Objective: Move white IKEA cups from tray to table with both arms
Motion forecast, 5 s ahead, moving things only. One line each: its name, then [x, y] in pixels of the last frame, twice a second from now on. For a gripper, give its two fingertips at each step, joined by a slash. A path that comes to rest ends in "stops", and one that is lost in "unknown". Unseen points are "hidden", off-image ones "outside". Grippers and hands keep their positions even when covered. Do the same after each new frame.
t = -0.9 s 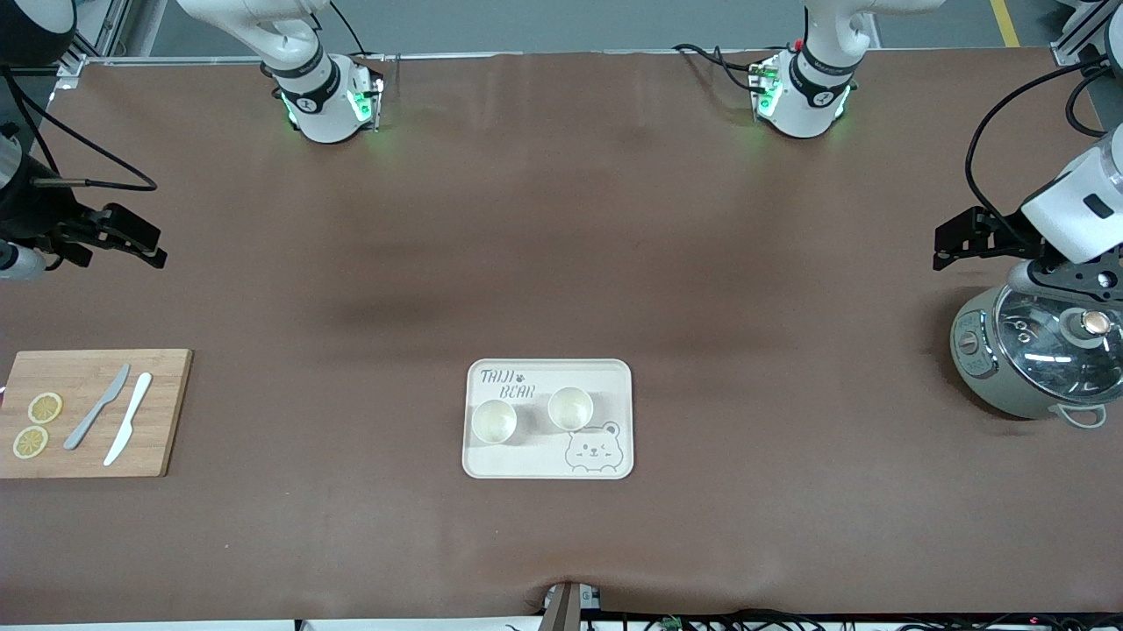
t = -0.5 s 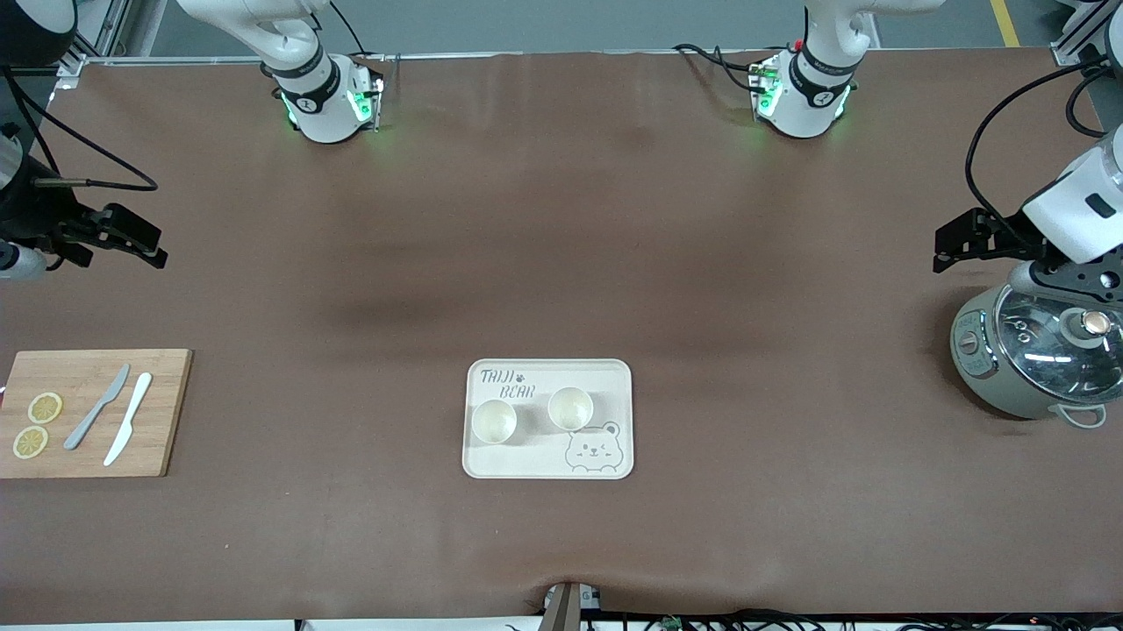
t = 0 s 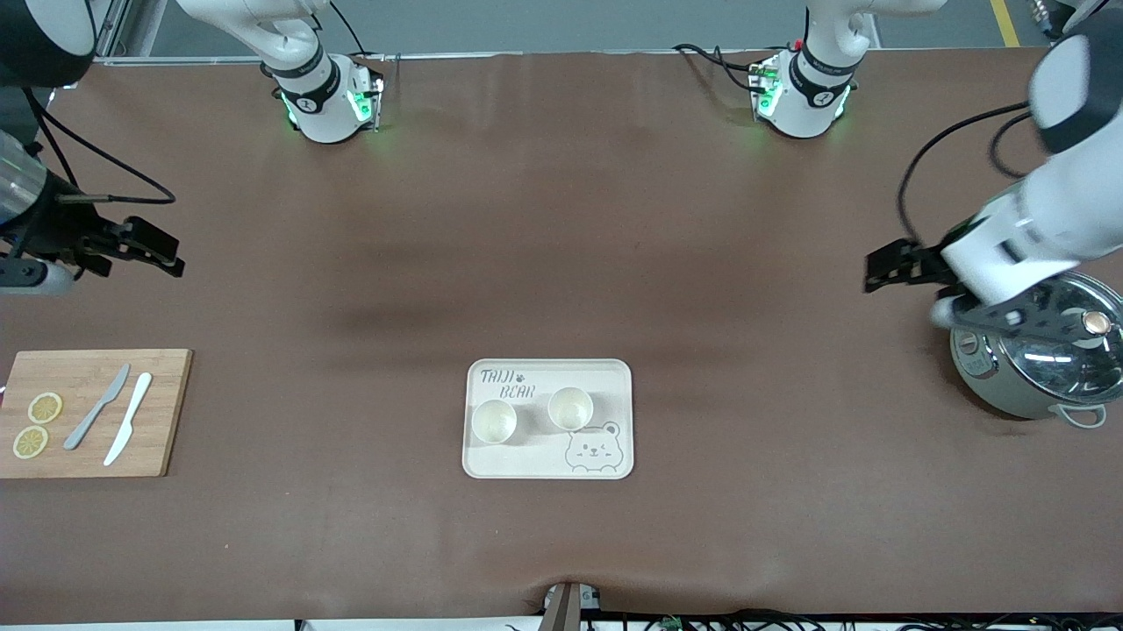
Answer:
white cup: [495, 422] [495, 422] [495, 422] [495, 422] [495, 422] [495, 422] [495, 422] [495, 422] [492, 423] [430, 441] [368, 459]
white cup: [570, 408] [570, 408] [570, 408] [570, 408] hidden hidden hidden [561, 410] [565, 410] [624, 370] [683, 330]
robot's left gripper: [867, 287]/[934, 300] [693, 363]/[752, 366] [627, 404]/[681, 405] [596, 407]/[647, 407] [580, 416]/[630, 415] [566, 418]/[616, 417] [561, 417]/[603, 416] [570, 414]/[581, 412] [575, 416]/[577, 416] [612, 404]/[614, 404] [698, 344]/[700, 344]
robot's right gripper: [114, 271]/[180, 271] [174, 305]/[232, 304] [255, 356]/[311, 355] [312, 409]/[367, 410] [357, 437]/[406, 442] [422, 433]/[469, 437] [446, 426]/[493, 427] [457, 425]/[489, 426] [473, 427]/[475, 427] [432, 438]/[434, 438] [347, 465]/[349, 465]

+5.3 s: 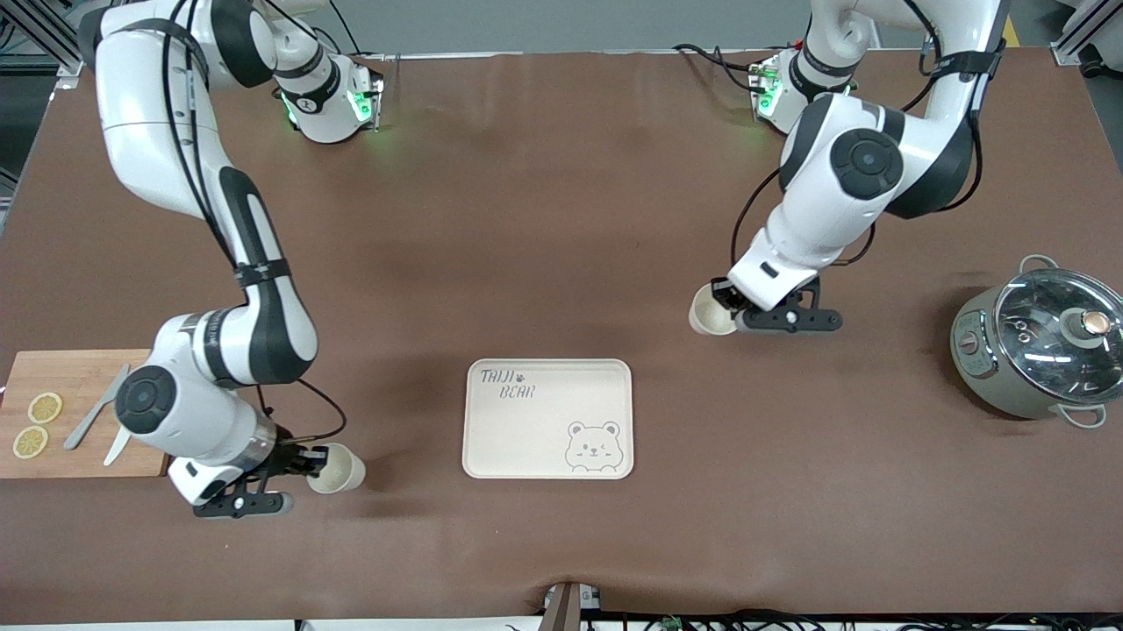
white cup: [337, 468] [258, 468] [220, 460] [230, 454] stops
white cup: [712, 310] [742, 298] [758, 309] [751, 323] stops
robot's left gripper: [732, 315]/[734, 315] [763, 305]/[765, 305] [776, 316]/[778, 316] [768, 328]/[770, 328] [764, 330]/[767, 330] [744, 331]/[780, 336] [765, 322]/[815, 330] [840, 346]/[898, 352] [902, 325]/[970, 333] [944, 297]/[1019, 306] [946, 271]/[1023, 282]
robot's right gripper: [313, 472]/[315, 472] [229, 476]/[231, 476] [192, 466]/[193, 466] [205, 458]/[206, 457] [193, 459]/[218, 455] [160, 469]/[212, 460] [113, 437]/[170, 432] [45, 367]/[109, 368] [22, 302]/[88, 307] [14, 288]/[81, 293] [19, 290]/[87, 296]

